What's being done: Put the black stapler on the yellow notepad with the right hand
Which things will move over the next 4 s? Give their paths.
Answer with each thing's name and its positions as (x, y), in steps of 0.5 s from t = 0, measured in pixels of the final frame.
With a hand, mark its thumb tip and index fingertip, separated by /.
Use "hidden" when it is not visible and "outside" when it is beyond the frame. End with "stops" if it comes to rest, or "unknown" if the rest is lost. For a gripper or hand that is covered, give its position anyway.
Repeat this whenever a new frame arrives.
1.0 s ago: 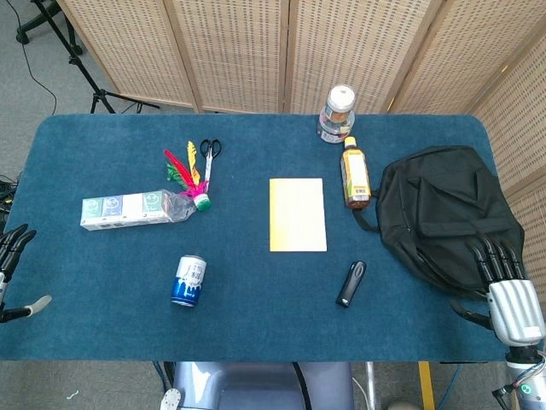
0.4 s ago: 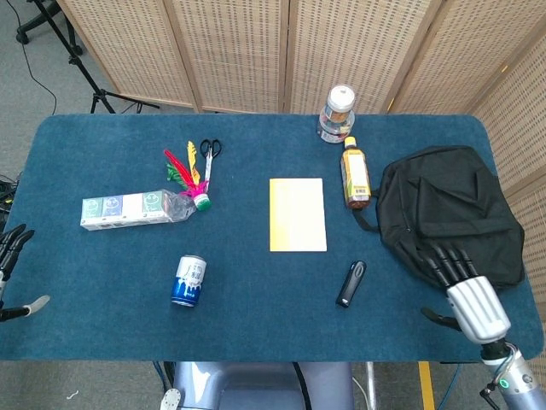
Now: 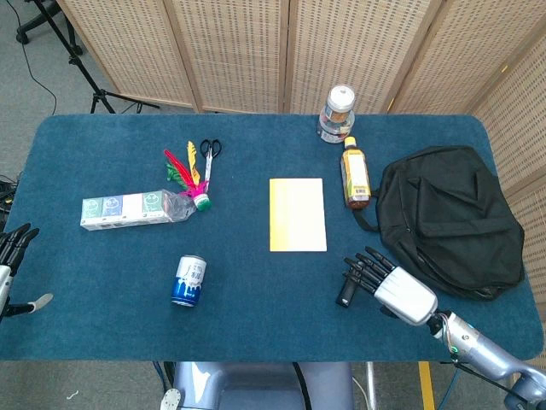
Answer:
black stapler: (352, 284) (352, 284) (350, 283) (332, 247) (303, 209) (288, 212) (289, 219) (293, 220) (293, 220)
right robot hand: (381, 309)/(343, 273) (348, 297)/(333, 280) (346, 296)/(335, 287) (329, 260)/(317, 249) (300, 223)/(288, 210) (283, 225)/(270, 212) (285, 232)/(272, 218) (288, 233)/(270, 208) (364, 250)/(346, 197)

